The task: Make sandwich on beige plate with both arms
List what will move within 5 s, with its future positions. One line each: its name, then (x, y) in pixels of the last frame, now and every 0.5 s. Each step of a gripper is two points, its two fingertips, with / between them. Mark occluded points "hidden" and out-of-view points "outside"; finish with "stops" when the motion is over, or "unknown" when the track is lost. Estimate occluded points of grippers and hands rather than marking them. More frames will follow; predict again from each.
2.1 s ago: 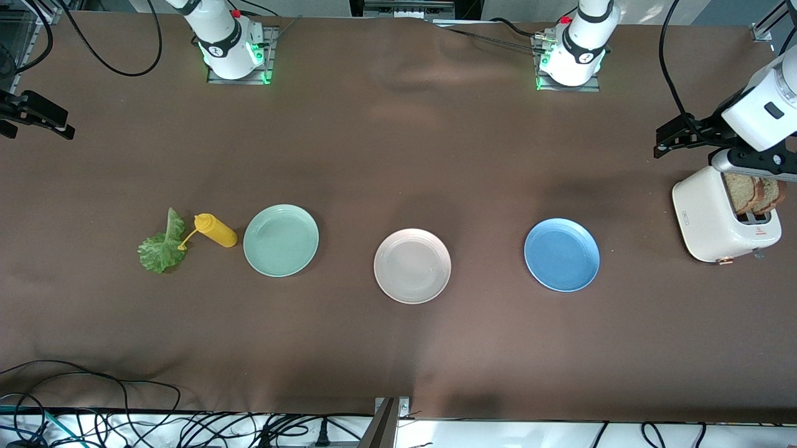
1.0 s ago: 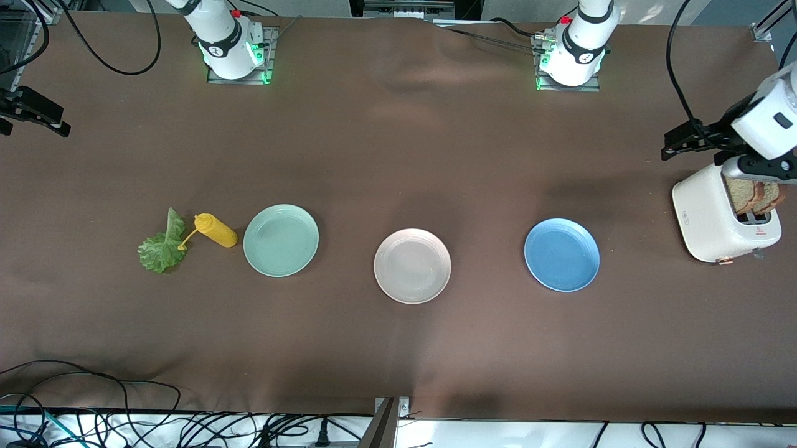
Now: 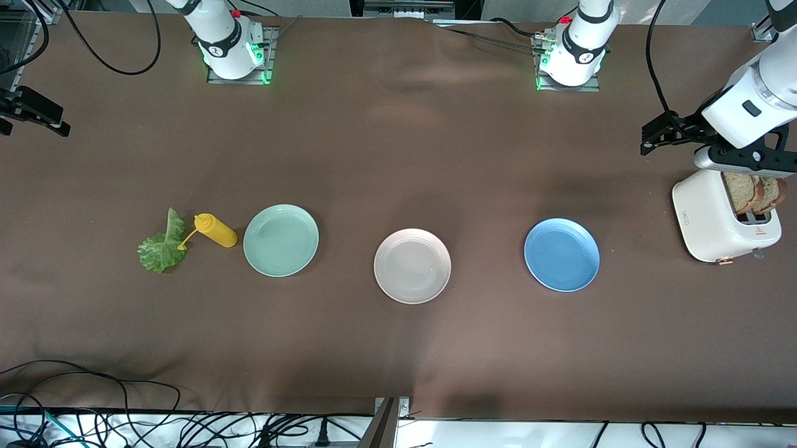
robot's left gripper: (643, 150)/(693, 156) (641, 152)/(691, 158) (639, 153)/(689, 159) (640, 153)/(690, 159) (640, 153)/(690, 158) (638, 154)/(688, 159) (637, 155)/(686, 160) (637, 157)/(686, 162) (644, 158)/(693, 162) (686, 164)/(734, 164) (734, 171)/(776, 169)

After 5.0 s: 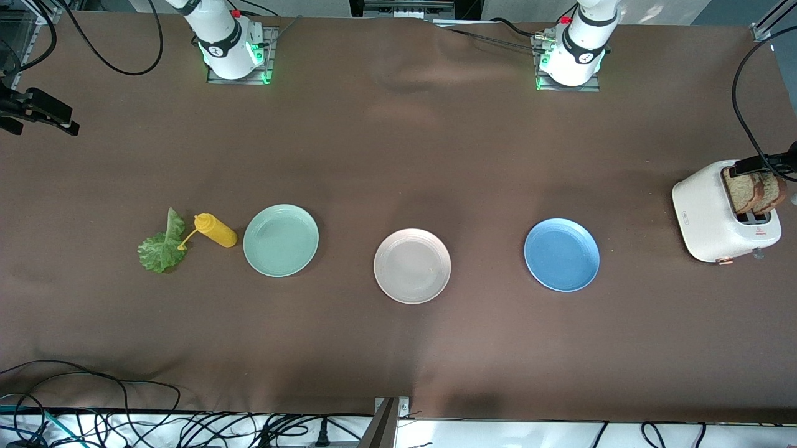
light brown bread slice: (743, 194) (743, 194) (742, 193) (741, 192) (740, 191) (749, 184) (713, 186) (639, 208) (542, 233) (460, 250) (423, 257)
robot's left gripper: (734, 171)/(776, 169) (731, 177)/(771, 175) (732, 181)/(769, 179) (729, 183)/(760, 182) (740, 184)/(746, 184) (764, 174)/(769, 174) (734, 173)/(738, 174) (653, 198)/(656, 198) (545, 235)/(548, 234) (456, 244)/(459, 242) (428, 250)/(430, 248)
robot's right gripper: (22, 130)/(75, 131) (35, 134)/(85, 134) (52, 141)/(100, 140) (55, 147)/(101, 146) (47, 145)/(94, 144) (33, 146)/(80, 148) (33, 149)/(80, 151) (30, 149)/(77, 151) outside/(40, 146) outside/(39, 139) (5, 139)/(52, 143)

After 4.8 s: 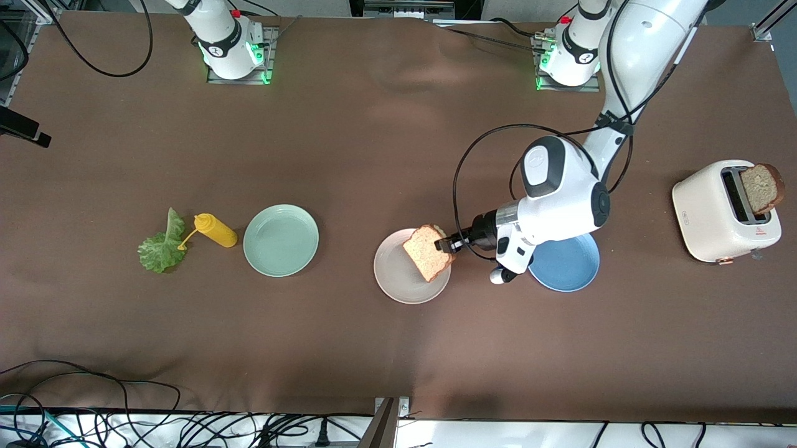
light brown bread slice: (428, 253) (414, 263) (404, 266) (406, 266) (416, 266) stops
robot's left gripper: (433, 246)/(436, 245) (419, 257)/(422, 256) (407, 260)/(409, 258) (408, 268)/(419, 259) (429, 279)/(447, 260) (455, 279)/(475, 261) (542, 265)/(568, 249) (602, 229)/(638, 216) (642, 209)/(682, 197) (638, 196)/(679, 185) (662, 200)/(703, 187)
robot's right gripper: (0, 137)/(47, 142) (22, 143)/(70, 145) (22, 148)/(72, 149) (10, 148)/(59, 151) (11, 151)/(60, 154) (14, 153)/(63, 156) (25, 166)/(74, 168) (69, 194)/(113, 195) (110, 224)/(145, 226) (141, 222)/(171, 226) (158, 223)/(175, 226)

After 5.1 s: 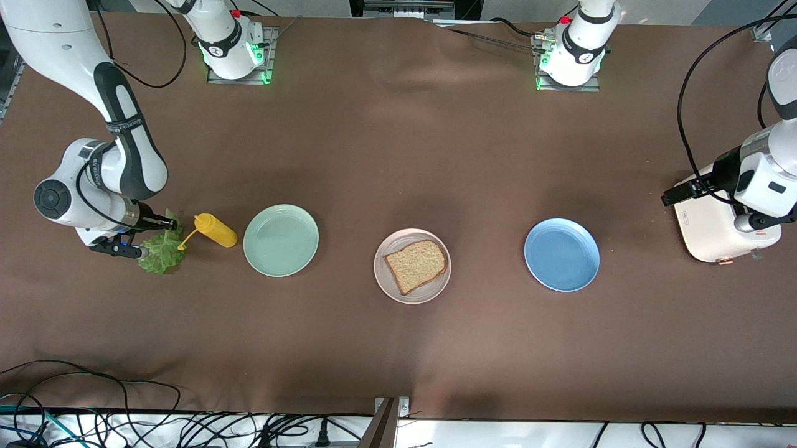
green lettuce leaf: (163, 246) (156, 251) (134, 252) (190, 248) (295, 246) (369, 248) (398, 250) stops
robot's right gripper: (161, 224)/(173, 227) (160, 229)/(162, 229) (136, 226)/(138, 227) (198, 219)/(200, 219) (315, 227)/(316, 228) (402, 241)/(403, 242) (421, 246)/(422, 249) (409, 229)/(419, 254) (330, 201)/(358, 227) (218, 188)/(255, 201) (143, 190)/(178, 183)

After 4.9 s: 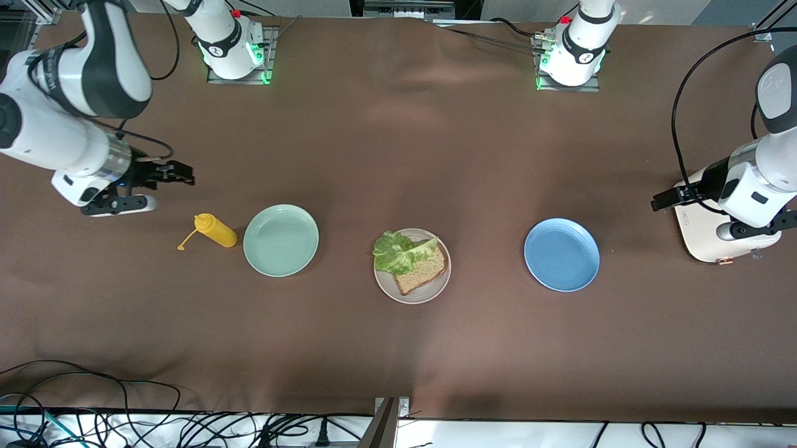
yellow mustard bottle: (214, 230) (214, 230) (214, 230) (214, 230) (214, 230) (214, 230) (213, 235) (200, 245) (210, 253) (239, 252) (268, 250)
robot's left gripper: (654, 205)/(696, 196) (653, 206)/(694, 197) (652, 205)/(694, 197) (647, 188)/(693, 182) (662, 185)/(707, 177) (664, 183)/(709, 176) (663, 183)/(708, 177) (660, 183)/(705, 178) stops
robot's right gripper: (155, 186)/(191, 182) (121, 203)/(151, 187) (159, 229)/(179, 207) (183, 235)/(198, 208) (201, 240)/(214, 212) (210, 246)/(223, 219) (217, 241)/(221, 232) (205, 246)/(206, 243) (208, 253)/(209, 251) (244, 246)/(245, 244) (266, 252)/(266, 250)

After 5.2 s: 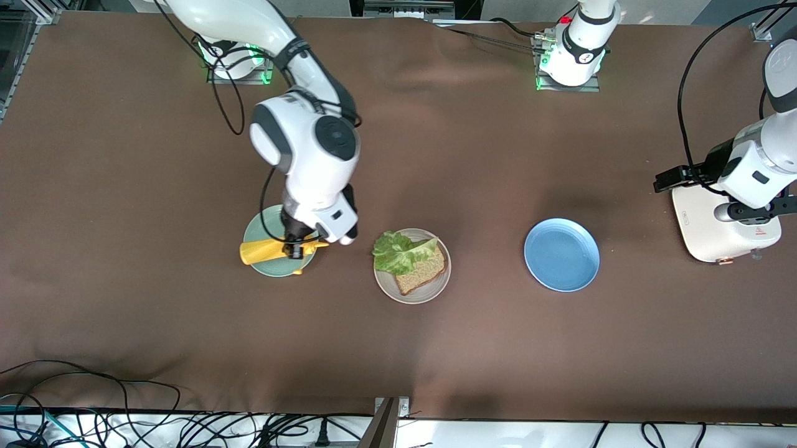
dark-crusted bread slice: hidden (762, 189) (762, 189) (762, 189) (762, 189) (762, 189) (762, 189) (752, 188) (713, 184) (673, 180) (649, 178)
yellow mustard bottle: (276, 250) (311, 237) (327, 231) (321, 225) (287, 229) (259, 231) (233, 233) (213, 234) stops
robot's left gripper: (657, 187)/(700, 181) (681, 187)/(727, 179) (724, 187)/(771, 178) (745, 186)/(788, 179) (753, 185)/(795, 179) (766, 183)/outside (755, 188)/(788, 185) (770, 190)/(776, 189) (777, 178)/(780, 178) (745, 176)/(748, 177) (618, 184)/(621, 184)
robot's right gripper: (284, 251)/(284, 249) (317, 242)/(317, 240) (334, 235)/(334, 233) (329, 228)/(330, 226) (307, 229)/(308, 227) (284, 234)/(284, 232) (231, 231)/(230, 229) (219, 230)/(219, 228) (221, 231)/(219, 224) (210, 243)/(205, 213) (181, 254)/(181, 221)

